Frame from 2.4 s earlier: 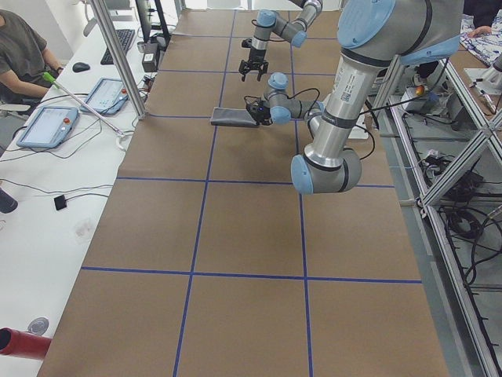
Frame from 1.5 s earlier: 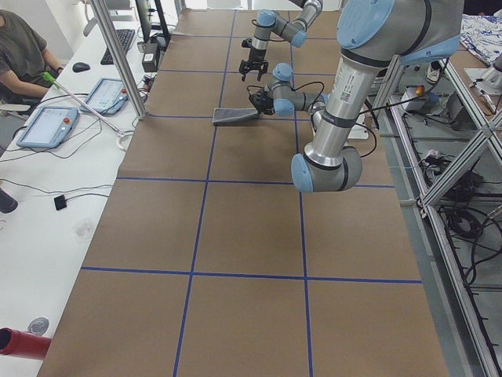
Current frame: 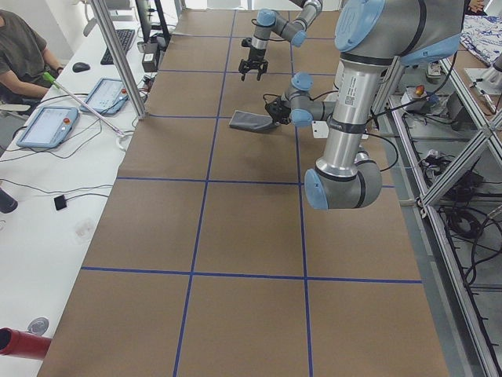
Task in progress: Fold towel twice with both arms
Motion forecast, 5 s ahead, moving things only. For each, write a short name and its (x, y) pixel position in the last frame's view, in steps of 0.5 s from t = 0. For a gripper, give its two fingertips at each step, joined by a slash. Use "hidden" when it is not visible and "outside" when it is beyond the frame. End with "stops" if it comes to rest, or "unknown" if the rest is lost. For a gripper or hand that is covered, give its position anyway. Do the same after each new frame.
grey towel: (253, 122) (250, 121) (247, 119) (241, 119) (239, 118) (237, 117) stops
robot's left gripper: (274, 122)/(274, 122) (260, 113)/(260, 113) (244, 111)/(243, 111) (233, 109)/(233, 108) (231, 101)/(230, 101) (227, 100)/(227, 100) (222, 105)/(222, 105) (222, 108)/(215, 98) (228, 109)/(219, 94) (232, 115)/(222, 99) (232, 119)/(221, 104)
robot's right gripper: (243, 81)/(257, 81) (240, 79)/(254, 79) (240, 79)/(254, 79) (240, 80)/(254, 79) (240, 80)/(254, 79) (240, 79)/(254, 79) (240, 79)/(254, 79) (240, 79)/(254, 79) (238, 82)/(252, 81) (229, 87)/(243, 88) (221, 96)/(232, 96)

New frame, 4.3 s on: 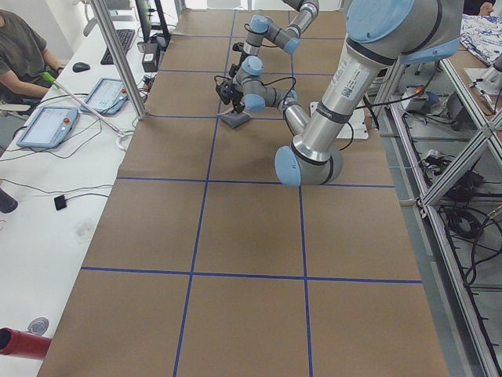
robot's right gripper: (233, 85)/(247, 85) (223, 93)/(236, 94) (219, 102)/(227, 102) (221, 106)/(226, 105) (224, 107)/(230, 106) (225, 107)/(231, 106) (226, 108)/(232, 107) stops

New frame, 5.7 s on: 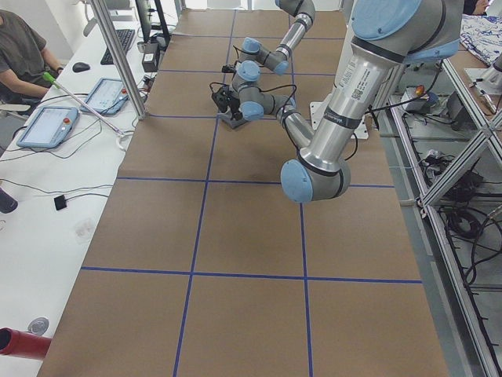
robot's right gripper: (230, 108)/(230, 108) (230, 106)/(231, 106) (234, 105)/(235, 105) (235, 107)/(235, 107) (233, 106)/(238, 105) (232, 104)/(242, 102) (236, 107)/(245, 106) (238, 109)/(243, 108) (240, 109)/(240, 108) (238, 107)/(238, 107) (236, 105)/(236, 105)

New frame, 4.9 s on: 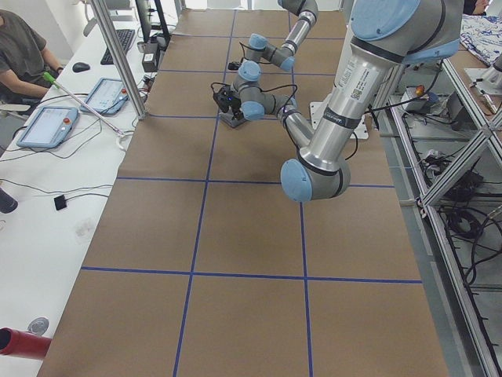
robot's left gripper: (232, 119)/(222, 104) (232, 120)/(221, 105) (227, 116)/(216, 102) (226, 115)/(217, 102) (225, 112)/(224, 112) (226, 116)/(226, 116) (227, 121)/(227, 121) (228, 125)/(228, 125) (228, 126)/(228, 126) (227, 117)/(227, 117) (230, 122)/(230, 122)

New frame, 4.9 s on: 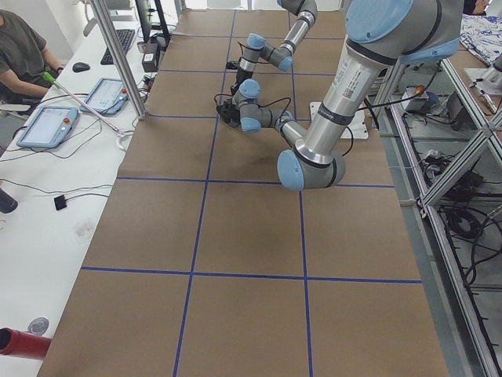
robot's left gripper: (229, 120)/(229, 120) (230, 125)/(230, 125) (231, 125)/(231, 125) (231, 125)/(231, 125) (228, 125)/(228, 125) (225, 129)/(225, 129) (225, 154)/(218, 139) (219, 191)/(215, 171) (211, 226)/(218, 206) (218, 244)/(224, 220) (229, 256)/(235, 230)
robot's right gripper: (234, 105)/(234, 105) (234, 105)/(234, 105) (234, 105)/(234, 105) (231, 103)/(237, 103) (228, 96)/(238, 95) (225, 86)/(235, 85) (220, 73)/(229, 70) (221, 54)/(226, 50) (226, 37)/(227, 30) (234, 22)/(233, 14) (239, 16)/(238, 9)

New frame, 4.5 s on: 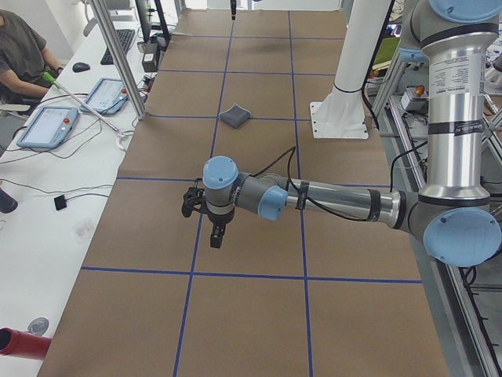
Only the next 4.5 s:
robot's left gripper: (217, 244)/(223, 220) (228, 255)/(235, 229) (234, 264)/(240, 237) (232, 263)/(238, 236) (235, 267)/(240, 239) (236, 270)/(241, 242) (234, 269)/(240, 241) (231, 264)/(237, 236) (228, 264)/(234, 237) (224, 273)/(231, 245)
robot's right gripper: (234, 22)/(233, 15) (239, 16)/(238, 9) (243, 16)/(242, 9) (247, 17)/(246, 11) stops

